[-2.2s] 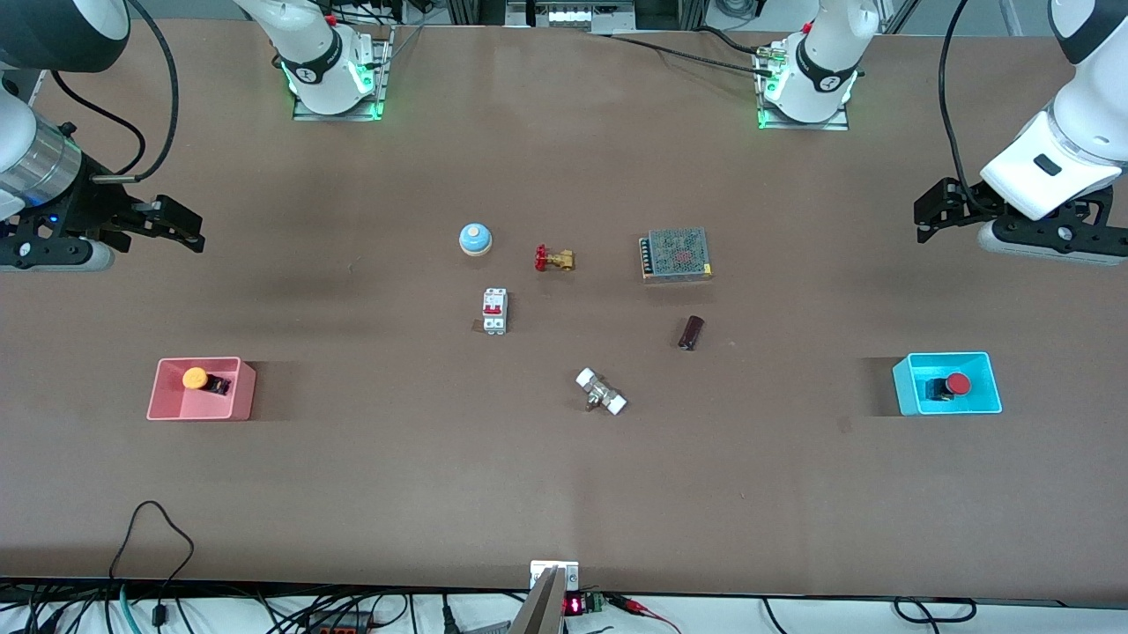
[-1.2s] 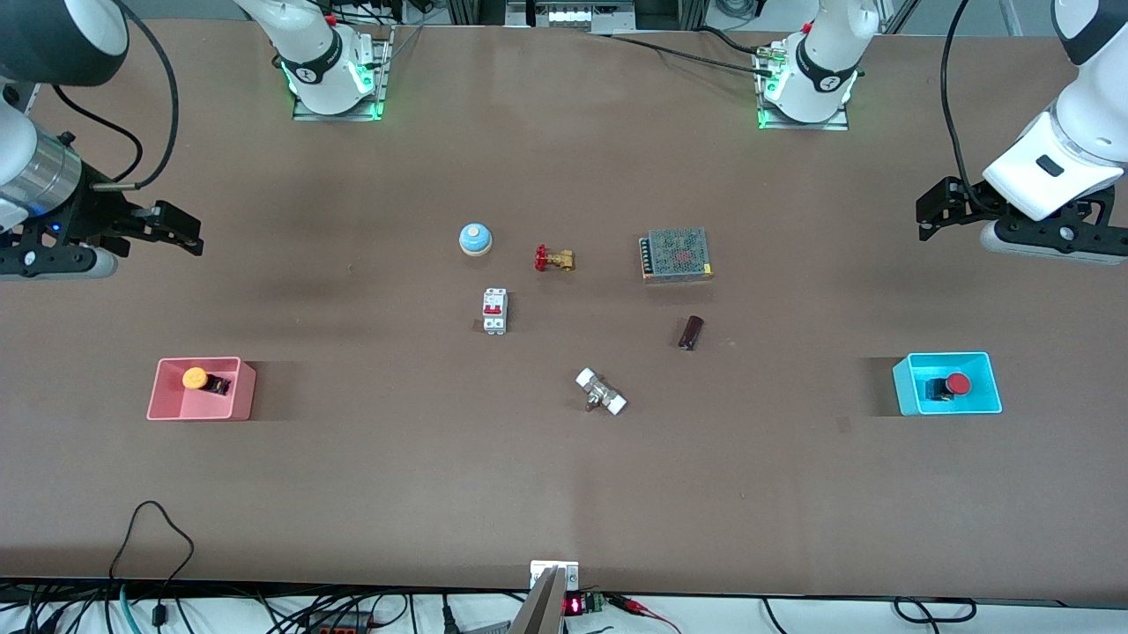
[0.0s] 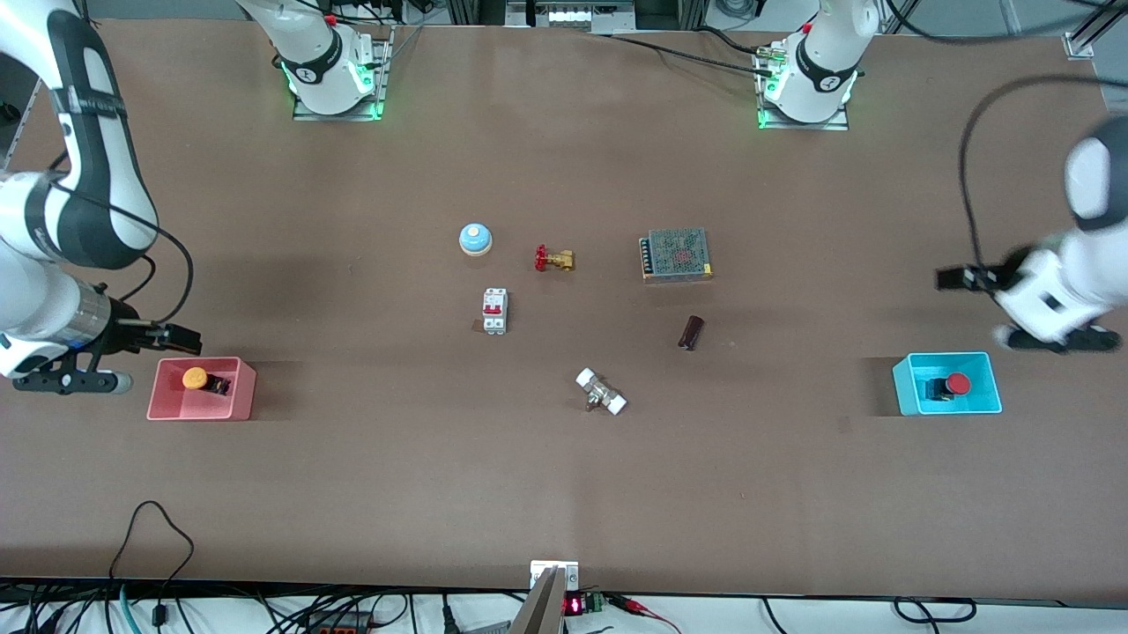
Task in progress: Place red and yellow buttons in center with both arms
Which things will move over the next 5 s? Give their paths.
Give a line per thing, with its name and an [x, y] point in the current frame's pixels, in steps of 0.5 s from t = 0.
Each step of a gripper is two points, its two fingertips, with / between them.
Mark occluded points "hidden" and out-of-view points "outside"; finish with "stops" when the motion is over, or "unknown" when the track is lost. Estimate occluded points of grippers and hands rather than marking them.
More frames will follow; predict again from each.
yellow push button: [206, 380] [206, 380] [206, 380] [206, 380] [206, 380] [206, 380] [205, 380] [203, 380] [189, 373] [167, 358] [239, 350]
red push button: [950, 386] [950, 386] [950, 386] [950, 386] [950, 386] [950, 386] [960, 378] [945, 348] hidden hidden hidden
robot's left gripper: [939, 284]/[1001, 285] [967, 366]/[1021, 363] [938, 399]/[989, 401] [925, 400]/[976, 402] [929, 391]/[974, 392] [928, 391]/[963, 392] [938, 388]/[956, 389] [956, 350]/[976, 352] [838, 323]/[857, 326] [764, 320]/[782, 322] [739, 320]/[756, 322]
robot's right gripper: [141, 347]/[196, 349] [136, 367]/[189, 369] [152, 379]/[204, 381] [165, 378]/[215, 379] [171, 378]/[219, 378] [173, 378]/[220, 379] [185, 379]/[220, 379] [195, 380]/[214, 380] [187, 386]/[206, 385] [159, 361]/[180, 359] [253, 318]/[274, 318]

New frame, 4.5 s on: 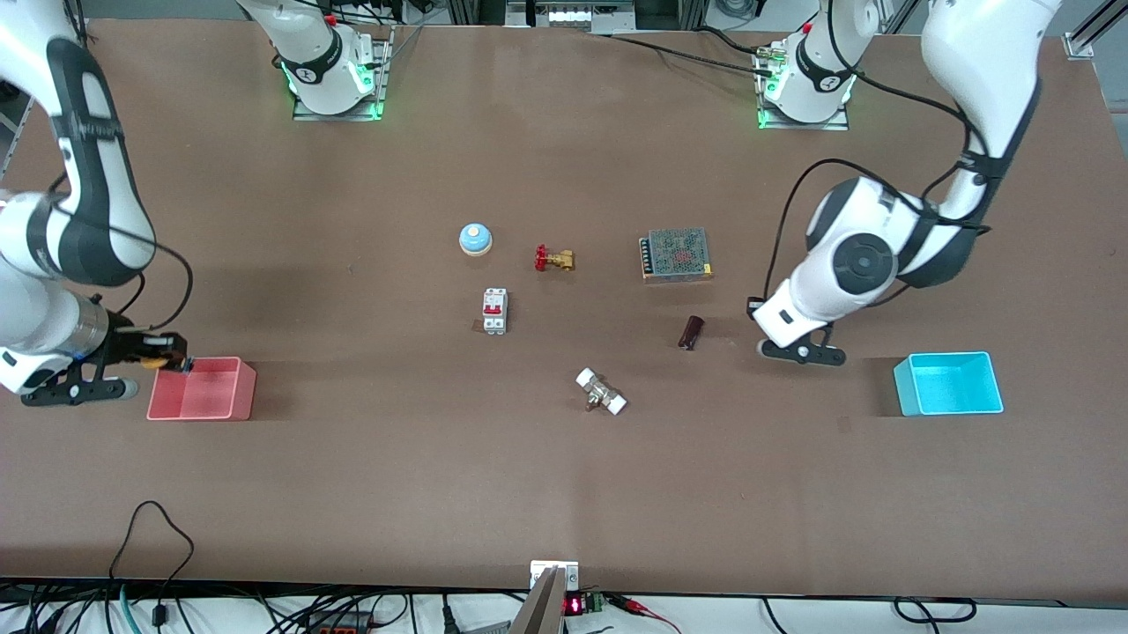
yellow push button: [166, 358] [242, 349] [318, 341] [373, 338] [400, 340] stops
robot's left gripper: [763, 320]/[781, 322] [739, 320]/[756, 321] [737, 321]/[756, 321] [739, 323]/[786, 324] [812, 317]/[874, 322] [855, 278]/[926, 288] [877, 254]/[950, 265] [889, 276]/[957, 285] [926, 239]/[1000, 247] stops
robot's right gripper: [160, 359]/[181, 357] [259, 317]/[280, 317] [330, 329]/[348, 328] [368, 338]/[386, 336] [389, 341]/[406, 339] [390, 342]/[407, 339] [382, 342]/[414, 338] [355, 352]/[402, 347] [242, 324]/[296, 328] [127, 265]/[190, 271] [134, 256]/[198, 261]

